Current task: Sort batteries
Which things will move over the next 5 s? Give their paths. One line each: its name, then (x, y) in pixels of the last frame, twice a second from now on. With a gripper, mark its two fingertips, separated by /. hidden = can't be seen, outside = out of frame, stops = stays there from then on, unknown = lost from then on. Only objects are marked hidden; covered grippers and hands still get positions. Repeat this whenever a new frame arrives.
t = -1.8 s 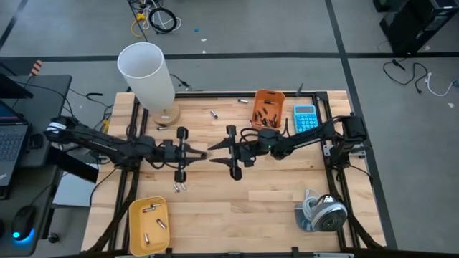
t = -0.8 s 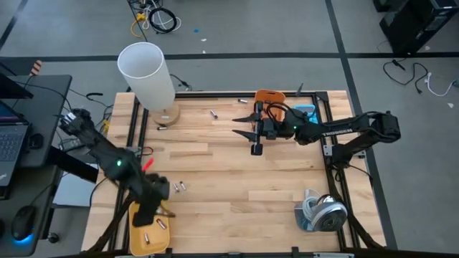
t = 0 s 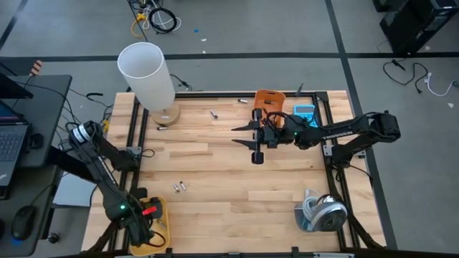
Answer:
silver battery: hidden hidden (150, 229) (150, 229) (150, 229) (150, 227) (155, 221) (158, 218) stops
silver battery: hidden (147, 239) (147, 239) (147, 239) (147, 239) (149, 239) (157, 233) (162, 230) stops
robot's left gripper: (145, 216)/(145, 221) (151, 199)/(152, 204) (174, 169)/(174, 174) (181, 180)/(180, 185) (184, 179)/(183, 184) (183, 180)/(182, 184) (183, 180)/(182, 185) (184, 182)/(182, 187) (186, 183)/(184, 188) stops

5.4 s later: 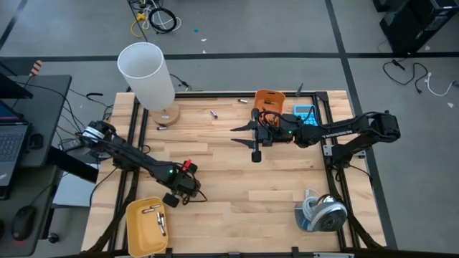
robot's left gripper: (188, 185)/(185, 189) (188, 183)/(189, 188) (184, 188)/(187, 191) (179, 182)/(183, 185) (177, 183)/(181, 186) (177, 184)/(181, 186) (179, 184)/(183, 186) (179, 183)/(182, 185) (179, 183)/(182, 185) (182, 182)/(182, 182) (180, 177)/(180, 177)

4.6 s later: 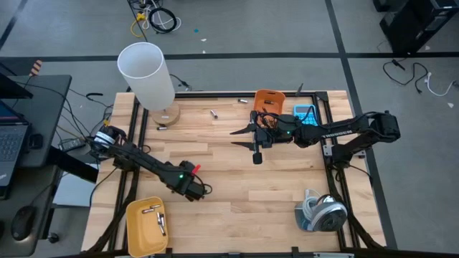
robot's left gripper: (182, 181)/(182, 181) (172, 174)/(172, 174) (172, 174)/(175, 176) (166, 177)/(171, 179) (165, 178)/(170, 180) (166, 179)/(171, 181) (167, 178)/(172, 181) (168, 178)/(172, 181) (169, 179)/(171, 181) (168, 178)/(170, 179) (168, 176)/(169, 176)

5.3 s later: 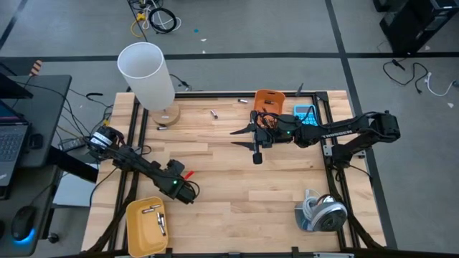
robot's left gripper: (168, 176)/(169, 176) (167, 175)/(169, 177) (170, 176)/(174, 179) (163, 172)/(167, 175) (169, 169)/(172, 172) (179, 161)/(180, 165) (172, 159)/(173, 162) (173, 161)/(174, 164) (175, 149)/(177, 152) (169, 149)/(171, 152) (170, 157)/(170, 157)
robot's right gripper: (231, 142)/(230, 135) (231, 142)/(230, 135) (231, 142)/(230, 135) (231, 142)/(230, 135) (231, 137)/(231, 130) (231, 136)/(231, 129) (231, 131)/(231, 124) (216, 128)/(217, 123) (197, 135)/(198, 130) (201, 139)/(202, 134) (221, 152)/(221, 147)

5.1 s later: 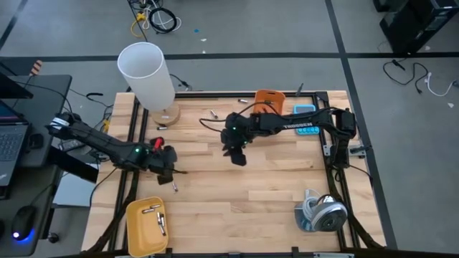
robot's left gripper: (172, 160)/(172, 160) (172, 160)/(172, 160) (168, 161)/(168, 161) (167, 162)/(167, 163) (168, 156)/(170, 163) (170, 158)/(172, 165) (169, 159)/(171, 166) (171, 164)/(171, 164) (178, 163)/(178, 164) (183, 167)/(184, 168) (188, 170)/(190, 178)
robot's right gripper: (223, 156)/(223, 151) (233, 163)/(232, 159) (233, 163)/(232, 159) (233, 163)/(232, 159) (233, 163)/(232, 159) (233, 163)/(232, 159) (236, 164)/(234, 160) (237, 164)/(236, 160) (237, 164)/(236, 160) (236, 164)/(235, 160) (232, 166)/(231, 162)

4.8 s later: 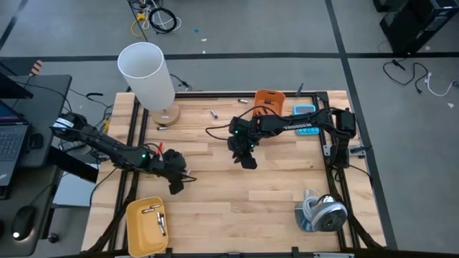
robot's left gripper: (186, 172)/(187, 177) (191, 172)/(193, 180) (185, 170)/(189, 178) (184, 169)/(188, 177) (184, 169)/(186, 173) (184, 170)/(185, 170) (188, 170)/(188, 170) (193, 167)/(193, 167) (180, 206)/(180, 207) (153, 227)/(153, 227) (144, 228)/(146, 233)
robot's right gripper: (235, 164)/(234, 160) (231, 166)/(230, 162) (231, 166)/(230, 162) (230, 165)/(229, 162) (230, 165)/(229, 162) (228, 165)/(227, 161) (225, 165)/(224, 162) (222, 164)/(221, 161) stops

